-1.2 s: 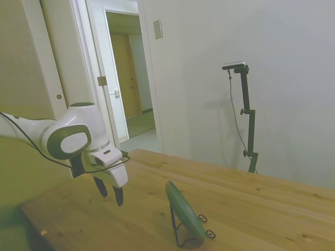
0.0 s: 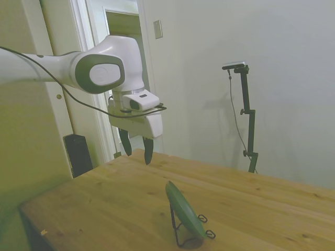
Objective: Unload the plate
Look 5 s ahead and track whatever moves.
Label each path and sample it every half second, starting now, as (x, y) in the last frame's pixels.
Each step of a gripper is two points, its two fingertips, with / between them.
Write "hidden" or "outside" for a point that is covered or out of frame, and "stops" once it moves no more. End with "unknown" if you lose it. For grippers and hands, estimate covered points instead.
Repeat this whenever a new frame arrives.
green plate: (186, 210) (186, 210) (186, 210) (186, 210) (186, 210) (186, 210) (186, 210) (188, 213) (191, 215) (190, 201) (191, 180)
gripper: (148, 162)/(132, 154) (168, 165)/(146, 155) (178, 176)/(154, 163) (187, 190)/(162, 172) (185, 190)/(162, 173) (177, 198)/(156, 180) (177, 198)/(158, 181) (179, 198)/(165, 186) (176, 191)/(174, 189) (176, 178)/(176, 178) (177, 151)/(177, 151)

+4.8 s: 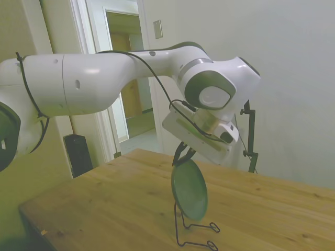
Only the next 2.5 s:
green plate: (189, 189) (192, 166) (186, 173) (179, 197) (180, 200) (181, 201)
gripper: (176, 164)/(176, 164) (180, 138)/(180, 138) (172, 149)/(172, 149) (166, 183)/(166, 183) (169, 188)/(169, 188) (169, 188)/(169, 188)

